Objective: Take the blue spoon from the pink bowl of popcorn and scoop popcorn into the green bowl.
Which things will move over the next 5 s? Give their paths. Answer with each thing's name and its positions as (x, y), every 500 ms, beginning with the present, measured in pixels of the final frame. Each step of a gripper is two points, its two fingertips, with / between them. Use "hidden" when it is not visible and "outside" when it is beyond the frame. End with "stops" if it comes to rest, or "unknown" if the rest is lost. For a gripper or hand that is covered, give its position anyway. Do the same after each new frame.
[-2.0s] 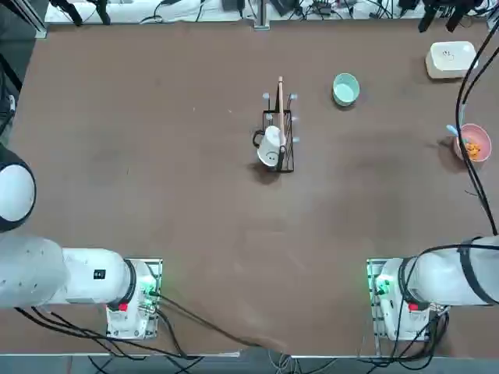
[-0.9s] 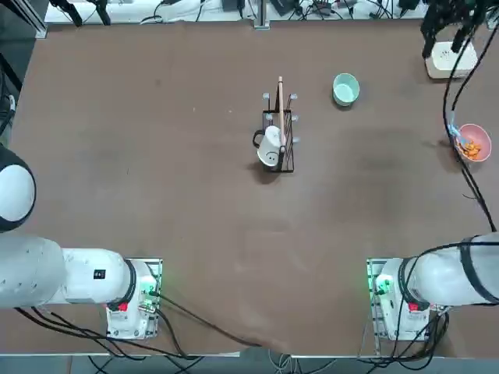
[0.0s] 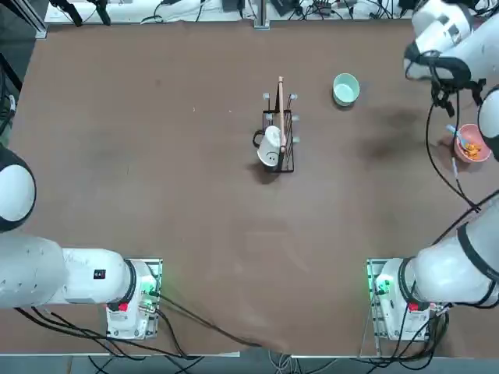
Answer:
right gripper: (452, 115)/(479, 104) (444, 135)/(469, 125) (444, 134)/(467, 124) (445, 136)/(465, 125) (448, 137)/(463, 127) (450, 135)/(460, 128) (452, 132)/(456, 129) (452, 132)/(455, 129) (450, 132)/(454, 129) (449, 132)/(453, 129) (446, 131)/(450, 128)

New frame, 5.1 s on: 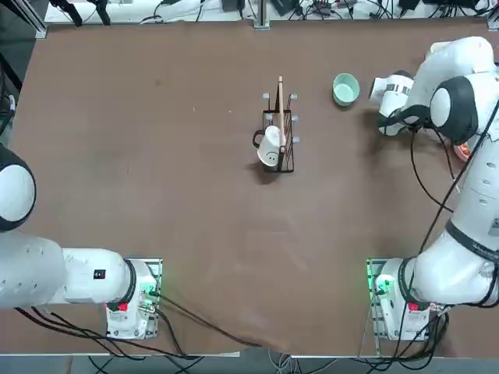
blue spoon: hidden hidden hidden hidden hidden hidden hidden hidden (340, 87) (339, 83) (370, 83)
right gripper: (445, 130)/(449, 127) (430, 114)/(434, 111) (406, 87)/(410, 83) (377, 69)/(380, 66) (355, 69)/(359, 67) (342, 74)/(346, 71) (338, 76)/(342, 73) (335, 79)/(339, 77) (339, 75)/(343, 72) (338, 72)/(343, 70) (366, 72)/(370, 71)

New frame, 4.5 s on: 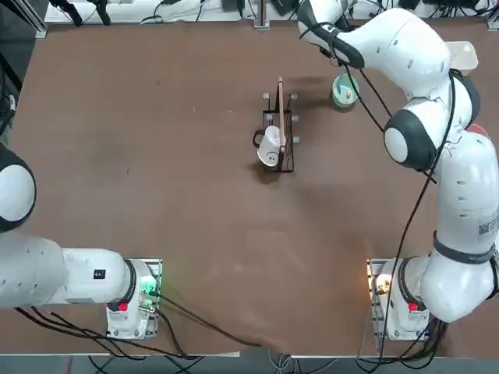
blue spoon: (339, 83) (370, 83) (401, 83) (433, 83) hidden hidden hidden hidden (465, 145) stops
right gripper: (338, 72)/(343, 70) (366, 72)/(370, 71) (394, 73)/(398, 71) (431, 85)/(435, 82) (451, 122)/(455, 118) (457, 139)/(461, 136) (457, 146)/(465, 141) (446, 130)/(463, 124) (435, 114)/(461, 106) (423, 90)/(452, 86) (413, 59)/(442, 60)

